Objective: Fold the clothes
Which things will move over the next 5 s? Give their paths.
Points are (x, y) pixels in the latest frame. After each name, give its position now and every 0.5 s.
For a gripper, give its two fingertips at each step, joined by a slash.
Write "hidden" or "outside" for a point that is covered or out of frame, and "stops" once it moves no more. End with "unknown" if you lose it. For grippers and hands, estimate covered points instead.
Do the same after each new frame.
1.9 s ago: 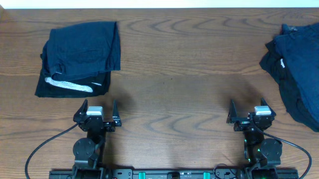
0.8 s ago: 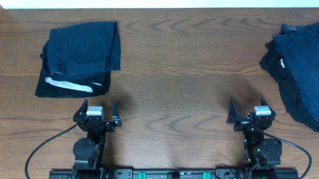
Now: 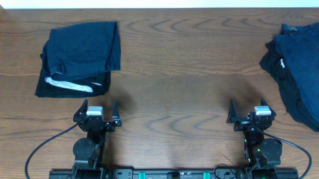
blue shorts: (304, 69) (304, 69) (304, 69) (304, 69) (304, 69) (304, 69) (304, 69) (305, 68) (311, 66) (284, 68) (256, 70)
robot's right gripper: (232, 100)/(260, 98) (232, 99)/(260, 97) (246, 74)/(281, 72) (268, 34)/(301, 36) (276, 44)/(302, 47) (276, 43)/(294, 42) (276, 48)/(288, 47) (283, 48)/(283, 48) (305, 35)/(305, 35) outside (280, 11)/(280, 11)

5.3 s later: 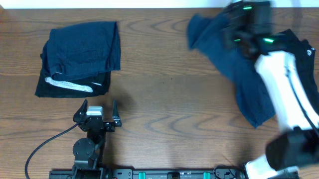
blue shorts: (241, 71) (220, 76) (218, 78) (218, 78) (220, 77) (231, 76) (235, 76) (235, 76) (232, 78) (218, 83) (215, 85)
black polo shirt with white logo: (292, 77) (292, 77) (292, 77) (292, 77) (293, 75) (299, 67) (302, 64) stops
robot's right gripper: (221, 31)/(221, 31) (164, 66)/(170, 61) (193, 56)/(205, 51) (265, 70)/(265, 70) (273, 77)/(273, 77) (299, 76)/(302, 77) (290, 48)/(309, 54) (210, 42)/(229, 38) (186, 73)/(193, 70) (167, 99)/(177, 93) (167, 60)/(182, 49)

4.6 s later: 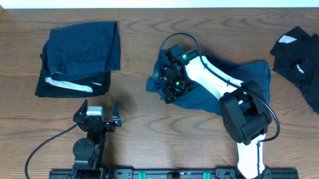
robot's left gripper: (88, 101)/(114, 100) (88, 101)/(114, 100) (88, 101)/(114, 100) (87, 101)/(114, 100) (100, 92)/(125, 96) (129, 47)/(152, 52) (144, 44)/(163, 47) (148, 44)/(166, 47) (149, 44)/(166, 47) (156, 48)/(172, 50) (158, 53)/(173, 55)
robot's right gripper: (166, 102)/(176, 96) (171, 50)/(186, 39) (180, 60)/(192, 50) (217, 63)/(236, 62) (256, 59)/(274, 67) (259, 63)/(275, 72) (270, 66)/(279, 74) (264, 61)/(273, 67) (255, 59)/(265, 64) (254, 63)/(265, 69) (254, 64)/(265, 70)

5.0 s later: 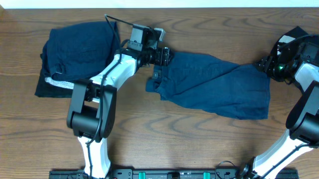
blue shorts: (215, 85) (215, 85) (215, 85) (215, 85) (215, 85) (212, 83) (216, 59) (206, 64) (204, 98) (215, 98) (214, 76)
robot's left gripper: (158, 53)/(173, 55) (160, 55)/(171, 55) (163, 56)/(170, 55) (166, 56)/(167, 56) (166, 56)/(167, 56) (167, 48)/(167, 48) (160, 25)/(160, 25) (144, 38)/(144, 38) (148, 72)/(149, 73) (156, 75)/(156, 76) (174, 21)/(174, 21)
robot's right gripper: (254, 64)/(265, 70) (254, 64)/(265, 70) (254, 65)/(265, 71) (258, 64)/(259, 65) (258, 65)/(258, 65) (258, 64)/(258, 64) (280, 43)/(280, 43) (288, 53)/(288, 53) (301, 62)/(301, 62) (303, 73)/(303, 73) (301, 44)/(301, 44)

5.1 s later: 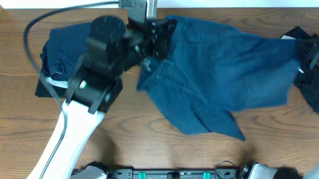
blue shorts: (213, 73) (207, 73) (203, 75) (201, 76) (201, 76) stops
robot's left gripper: (171, 17)/(172, 17) (179, 17)/(179, 17) (177, 25)/(177, 25) (172, 19)/(173, 19) (163, 31)/(172, 31) (135, 30)/(147, 31) (128, 57)/(139, 56) (131, 62)/(142, 61) (129, 61)/(143, 60) stops
robot's right gripper: (295, 40)/(295, 40) (260, 32)/(260, 32) (258, 34)/(258, 34) (261, 32)/(261, 32) (255, 29)/(272, 32) (254, 59)/(268, 65) (244, 65)/(248, 67) (202, 62)/(203, 62) (177, 61)/(186, 54) (183, 58)/(188, 54) (186, 52)/(186, 52)

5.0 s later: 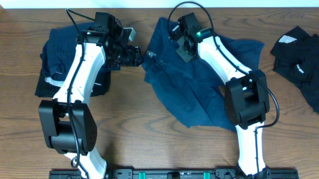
blue shorts: (201, 74) (204, 66) (207, 64) (207, 64) (207, 64) (207, 64) (207, 64) (206, 63) (205, 63) (202, 61) (201, 59)
robot's left gripper: (128, 61)/(142, 60) (128, 61)/(142, 61) (130, 71)/(143, 71) (141, 67)/(151, 73) (142, 69)/(147, 73) (142, 73)/(146, 76) (141, 71)/(149, 76) (143, 73)/(149, 77) (145, 80)/(145, 81) (144, 83)/(144, 84) (144, 83)/(144, 84)
robot's right gripper: (186, 50)/(186, 50) (197, 37)/(197, 37) (198, 38)/(198, 38) (198, 38)/(198, 38) (198, 39)/(198, 39) (198, 39)/(198, 39) (198, 39)/(198, 39) (198, 39)/(198, 39) (198, 37)/(198, 37) (195, 32)/(195, 32) (191, 39)/(191, 39)

